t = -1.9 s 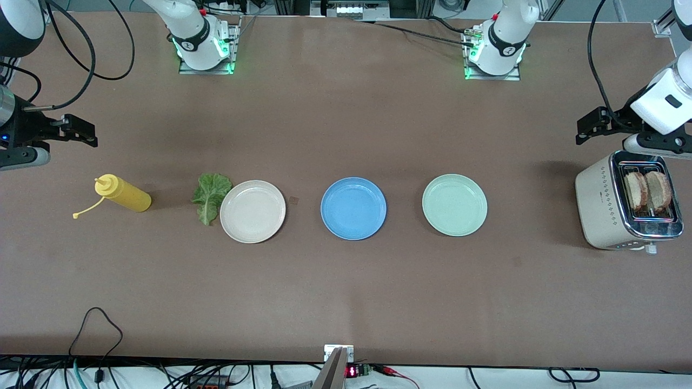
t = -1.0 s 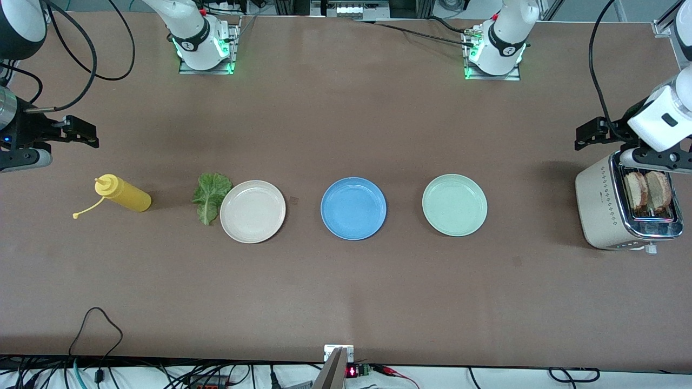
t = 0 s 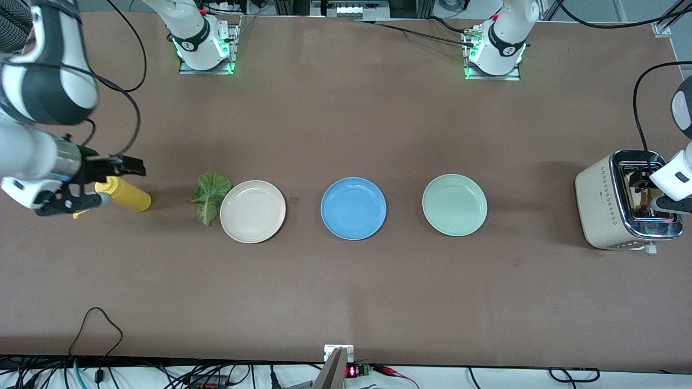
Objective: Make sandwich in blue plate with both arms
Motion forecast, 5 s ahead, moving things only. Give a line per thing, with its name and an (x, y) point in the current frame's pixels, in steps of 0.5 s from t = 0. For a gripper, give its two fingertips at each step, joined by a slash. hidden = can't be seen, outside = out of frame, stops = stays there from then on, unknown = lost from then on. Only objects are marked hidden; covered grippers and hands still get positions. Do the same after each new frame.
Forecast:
bread slice: (635, 191) (635, 191) (633, 191) (602, 186) (572, 181) (490, 168) (418, 175) (374, 196) (358, 206) (353, 210) (356, 213)
green lettuce leaf: (212, 197) (212, 197) (212, 197) (212, 197) (212, 197) (212, 197) (212, 197) (207, 198) (207, 193) (223, 187) (281, 181)
robot's left gripper: (637, 189)/(681, 194) (625, 185)/(655, 188) (637, 183)/(641, 184) (655, 167)/(659, 167) (603, 161)/(607, 162) (505, 158)/(508, 159) (430, 164)/(431, 165) (379, 191)/(380, 192) (373, 200)/(374, 201) (361, 201)/(365, 204) (395, 195)/(411, 212)
robot's right gripper: (107, 180)/(143, 173) (159, 203)/(191, 200) (175, 205)/(204, 204) (180, 207)/(208, 207) (185, 207)/(213, 208) (189, 209)/(215, 209) (199, 211)/(205, 211) (194, 214)/(196, 214) (181, 207)/(182, 207) (207, 201)/(208, 202) (261, 193)/(262, 194)

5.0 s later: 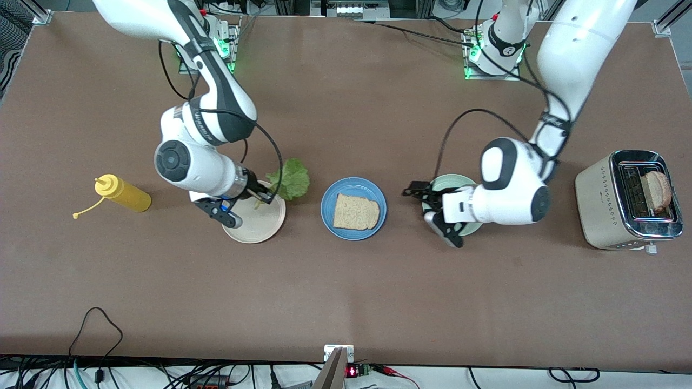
green lettuce leaf: (287, 180) (339, 199) (358, 206) stops
robot's left gripper: (402, 194)/(419, 212) (494, 181)/(520, 205) (571, 172)/(615, 191) (571, 174)/(616, 184) (573, 171)/(620, 180) stops
robot's right gripper: (266, 193)/(267, 194) (316, 206)/(316, 207) (337, 210)/(338, 211) (329, 206)/(339, 220) (258, 193)/(283, 209) (179, 172)/(211, 180) (108, 144)/(140, 141) (56, 145)/(84, 127) (49, 166)/(70, 139) (63, 183)/(80, 155) (85, 192)/(99, 165)

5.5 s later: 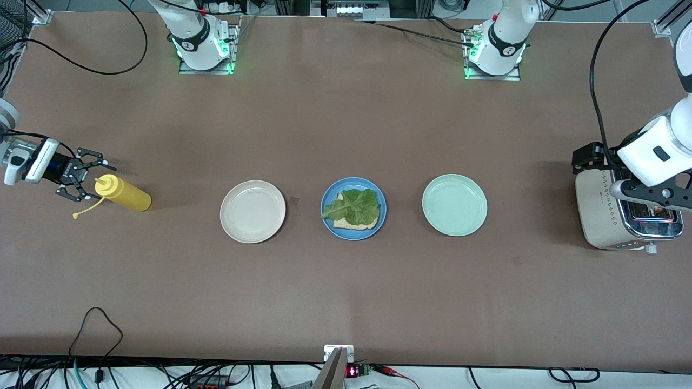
yellow mustard bottle: (123, 193) (123, 193) (123, 193) (123, 195) (126, 202) (138, 208) (189, 200) (242, 187) (275, 184) (281, 194) (244, 197)
robot's right gripper: (103, 197)/(115, 171) (113, 201)/(125, 175) (119, 204)/(131, 177) (125, 211)/(137, 184) (137, 213)/(144, 195) (140, 227)/(146, 209) (182, 217)/(188, 199) (237, 200)/(242, 183) (275, 193)/(279, 177) (287, 204)/(291, 189) (237, 214)/(243, 197)

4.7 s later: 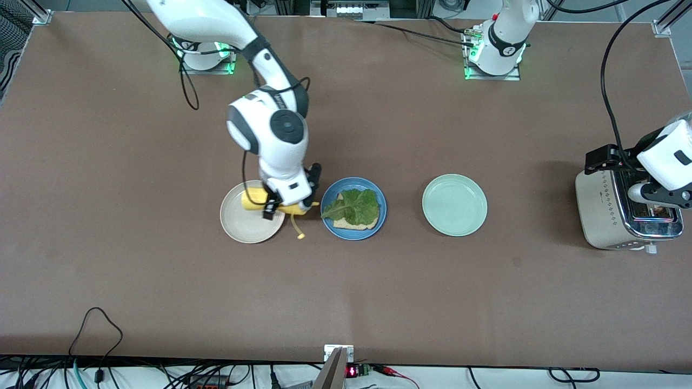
bread slice: hidden (656, 191) (656, 191) (656, 191) (656, 191) (656, 188) (664, 180) (619, 172) (540, 166) (464, 164) (403, 177)
yellow mustard bottle: (276, 201) (213, 194) (139, 182) (114, 180) (139, 189) (138, 193) (122, 191) (112, 191) stops
robot's left gripper: (587, 170)/(633, 177) (595, 168)/(640, 174) (654, 177)/outside (656, 195)/outside (652, 196)/(664, 196) (654, 187)/(659, 187) (669, 179)/(674, 179) (662, 163)/(667, 163) (572, 165)/(576, 166) (471, 161)/(473, 162) (408, 180)/(410, 180)
robot's right gripper: (269, 214)/(274, 198) (196, 209)/(202, 189) (132, 196)/(136, 176) (129, 193)/(132, 176) (152, 199)/(155, 184) (151, 202)/(154, 189) (129, 201)/(134, 187) (123, 203)/(131, 184) (72, 209)/(88, 183) outside/(5, 158) outside/(1, 131)

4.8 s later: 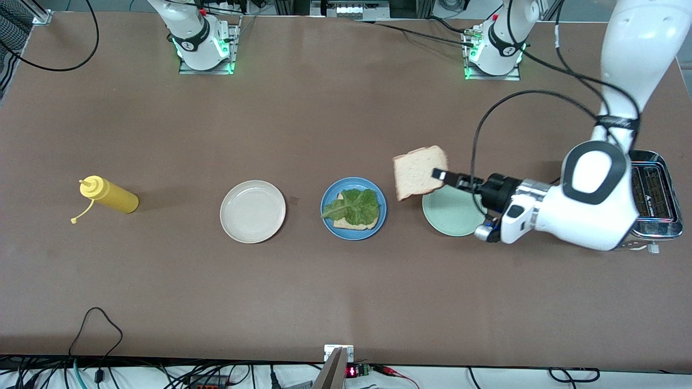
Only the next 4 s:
bread slice: (421, 172) (375, 186) (361, 197) stops
robot's left gripper: (432, 172)/(433, 173) (385, 187)/(387, 187) (371, 195)/(372, 196) (367, 198)/(369, 200) (392, 198)/(402, 212) (439, 183)/(455, 204) (501, 163)/(529, 185) (567, 156)/(612, 164) (570, 140)/(615, 142)
robot's right gripper: outside (25, 151)/(67, 122) (74, 142)/(117, 128) (51, 141)/(95, 132) (75, 151)/(116, 147) (87, 157)/(129, 153) stops

